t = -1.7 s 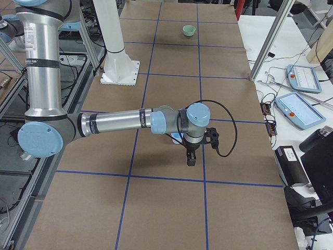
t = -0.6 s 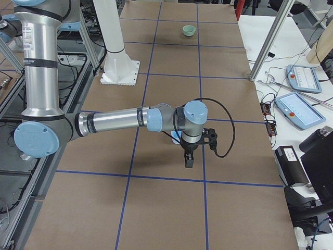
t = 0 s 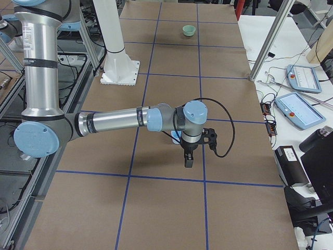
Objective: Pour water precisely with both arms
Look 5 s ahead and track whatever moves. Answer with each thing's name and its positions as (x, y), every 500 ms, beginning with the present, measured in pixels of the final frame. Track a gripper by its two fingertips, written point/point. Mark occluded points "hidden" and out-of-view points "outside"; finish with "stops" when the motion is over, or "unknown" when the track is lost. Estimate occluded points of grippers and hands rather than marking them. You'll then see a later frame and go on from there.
pale green bowl: (189, 31) (189, 31) (189, 31) (189, 31) (189, 31) (189, 31) (190, 31) (193, 31) (190, 42) (187, 55) (183, 68)
robot's left gripper: outside/(188, 2) outside/(187, 3) (188, 7)/(188, 11) (190, 17)/(190, 21) (191, 24)/(190, 28) (190, 26)/(190, 30) (190, 28)/(190, 30) (192, 29)/(192, 30) (191, 40)/(191, 40) (183, 62)/(184, 62) (181, 67)/(181, 67)
robot's right gripper: (186, 148)/(187, 165) (186, 148)/(187, 165) (185, 148)/(187, 165) (184, 148)/(185, 165) (183, 147)/(184, 165) (183, 148)/(184, 165) (183, 147)/(184, 165) (183, 145)/(184, 162) (183, 143)/(185, 160) (183, 140)/(184, 158) (182, 140)/(184, 157)

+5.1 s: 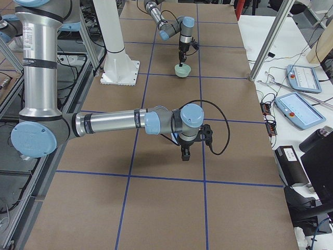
robot's left gripper: (181, 68)/(182, 68) (181, 68)/(182, 68) (181, 68)/(181, 68) (180, 67)/(182, 69) (181, 63)/(182, 65) (182, 61)/(183, 64) stops
robot's right gripper: (182, 140)/(184, 157) (182, 140)/(184, 157) (182, 140)/(184, 157) (182, 139)/(184, 156) (179, 132)/(184, 149) (170, 124)/(178, 138) (167, 129)/(176, 141) (166, 132)/(175, 144) (165, 132)/(172, 144) (168, 132)/(175, 144) (171, 133)/(178, 145)

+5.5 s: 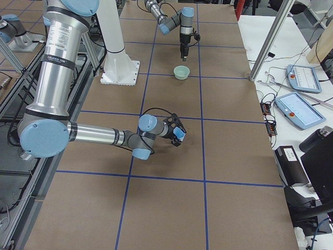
light blue cup: (178, 135) (179, 136) (179, 136) (179, 136) (180, 136) (180, 136) (180, 135) (183, 127) (189, 109) (187, 95) (183, 82)
robot's left gripper: (183, 60)/(185, 62) (183, 59)/(185, 62) (183, 59)/(185, 62) (183, 59)/(185, 62) (183, 58)/(185, 61) (183, 58)/(185, 60) (183, 58)/(184, 60) (183, 58)/(185, 60) (186, 53)/(188, 55) (189, 42)/(190, 43) (191, 37)/(192, 39)
robot's right gripper: (174, 130)/(180, 142) (174, 130)/(181, 142) (175, 131)/(181, 142) (175, 133)/(182, 144) (176, 133)/(182, 144) (177, 132)/(184, 143) (177, 132)/(184, 141) (180, 126)/(186, 134) (188, 106)/(193, 113) (184, 87)/(189, 93) (175, 75)/(179, 79)

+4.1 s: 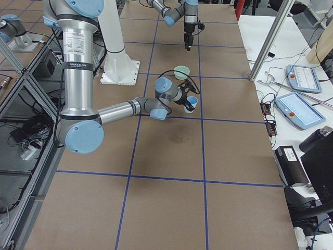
light blue cup: (190, 105) (186, 92) (181, 79) (179, 69) (181, 67) (184, 65) (186, 64) (188, 64) (189, 64) (186, 67) (184, 70)
robot's left gripper: (187, 50)/(189, 52) (189, 40)/(191, 42) (191, 37)/(192, 38) (191, 36)/(192, 37) (190, 35)/(192, 37) (191, 29)/(192, 31) (191, 26)/(192, 28) stops
robot's right gripper: (188, 102)/(193, 109) (181, 81)/(186, 87) (175, 74)/(179, 78) (177, 69)/(182, 71) (177, 67)/(184, 68) (181, 67)/(188, 66) (181, 68)/(189, 66) (183, 68)/(192, 65) (186, 68)/(194, 64) (186, 68)/(194, 64) (182, 71)/(189, 68)

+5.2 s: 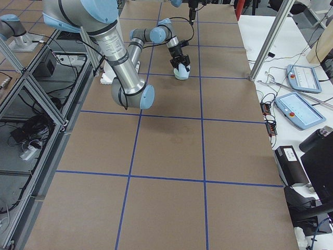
light blue cup: (183, 71) (185, 87) (185, 103) (184, 118) (182, 132) (181, 133) (180, 134) (180, 136) (180, 138) stops
robot's right gripper: (181, 74)/(188, 72) (183, 85)/(190, 87) (183, 101)/(188, 107) (182, 118)/(186, 126) (180, 129)/(183, 139) (180, 133)/(183, 143) (179, 130)/(182, 140) (178, 132)/(181, 142) (178, 134)/(181, 144) (177, 136)/(180, 145) (176, 133)/(180, 146)

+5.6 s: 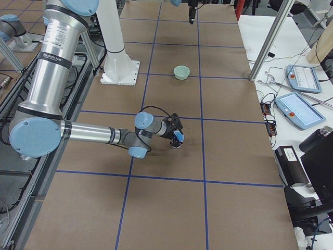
pale green bowl: (182, 73) (182, 73) (182, 73) (182, 73) (182, 73) (182, 73) (182, 70) (182, 55) (182, 41) (181, 34) (180, 29)
robot's left gripper: (191, 24)/(192, 26) (191, 25)/(193, 27) (189, 36)/(191, 38) (187, 50)/(188, 53) (186, 61)/(186, 66) (183, 67)/(184, 71) (183, 69)/(183, 71) (186, 61)/(186, 61) (184, 38)/(183, 38) (182, 28)/(182, 28) (182, 26)/(182, 27)
robot's right gripper: (177, 130)/(182, 143) (181, 131)/(185, 145) (186, 132)/(191, 146) (187, 138)/(193, 153) (184, 143)/(190, 158) stops

